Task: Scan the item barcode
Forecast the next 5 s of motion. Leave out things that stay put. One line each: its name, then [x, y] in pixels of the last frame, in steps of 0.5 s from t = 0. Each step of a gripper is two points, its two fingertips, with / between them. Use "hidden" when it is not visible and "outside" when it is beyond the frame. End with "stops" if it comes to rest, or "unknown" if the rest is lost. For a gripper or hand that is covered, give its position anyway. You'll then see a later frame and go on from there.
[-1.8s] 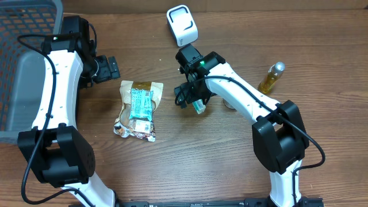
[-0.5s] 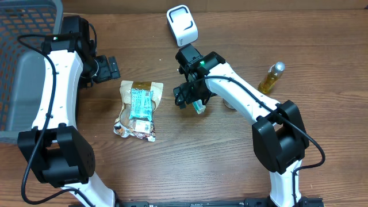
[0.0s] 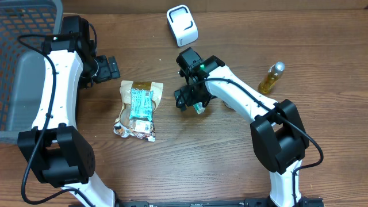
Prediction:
robot's right gripper: [182, 106]/[206, 96] [187, 104]/[207, 96] [185, 105]/[209, 95] [189, 103]/[206, 96] [192, 102]/[203, 98] [192, 103]/[203, 98] [195, 104]/[201, 101] stops

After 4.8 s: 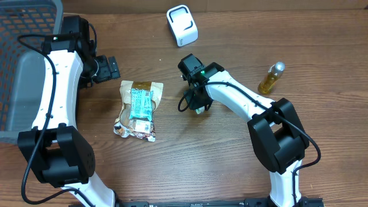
small teal tissue pack: [198, 103] [198, 103] [198, 103] [196, 99] [189, 78] [181, 57] [177, 47] [177, 47] [177, 47] [176, 45] [174, 32]
robot's right gripper: [197, 103]/[199, 102] [198, 103]/[199, 102] [198, 103]/[199, 102] [198, 103]/[199, 103] [195, 96]/[196, 96] [185, 61]/[186, 61] [182, 48]/[182, 48] [182, 48]/[183, 48] [182, 48]/[182, 48] [182, 48]/[182, 48] [179, 38]/[180, 37]

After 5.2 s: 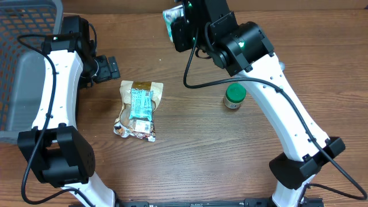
small teal tissue pack: [173, 23] [170, 2] [179, 3] [182, 3] [180, 6] [181, 13] [189, 27] [216, 78] [217, 87] [216, 93] [216, 95]
robot's right gripper: [177, 27]/[178, 27] [174, 11]/[175, 11] [188, 11]/[189, 10] [185, 3]/[186, 3] [184, 15]/[184, 14] [184, 18]/[184, 18] [195, 32]/[195, 32] [218, 77]/[219, 76] [219, 83]/[220, 83] [214, 85]/[224, 84] [188, 85]/[198, 85]

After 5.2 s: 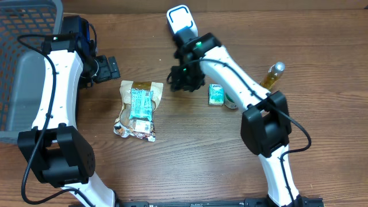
robot's right gripper: [173, 90]/[183, 89] [144, 102]/[155, 100] [145, 102]/[156, 100] [144, 101]/[155, 99] [144, 100]/[156, 98] [146, 108]/[155, 107] [147, 102]/[156, 102] [140, 108]/[152, 108] [147, 104]/[147, 104] [148, 107]/[157, 109] [142, 115]/[152, 119]

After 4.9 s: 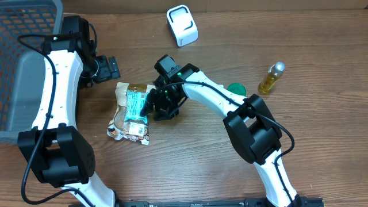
robot's right gripper: [144, 116]/[154, 119] [140, 114]/[152, 123] [131, 114]/[143, 124] [136, 114]/[142, 119] [141, 117]/[141, 117] [151, 108]/[151, 108] [157, 92]/[170, 98] [133, 119]/[147, 128] [140, 110]/[149, 119] [138, 110]/[147, 120] [135, 110]/[143, 120]

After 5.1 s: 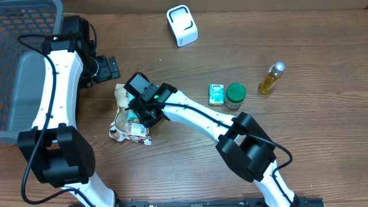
flat teal wrapped packet: [139, 105] [138, 105] [138, 105] [144, 103] [160, 99] [174, 95] [176, 98] stops
robot's right gripper: [135, 110]/[143, 120] [138, 113]/[143, 120] [142, 113]/[144, 116] [145, 113]/[145, 113] [163, 91]/[163, 91] [183, 95]/[194, 99] [183, 94]/[193, 96] [173, 98]/[184, 98] [175, 104]/[187, 104] [172, 92]/[184, 91] [170, 91]/[186, 89]

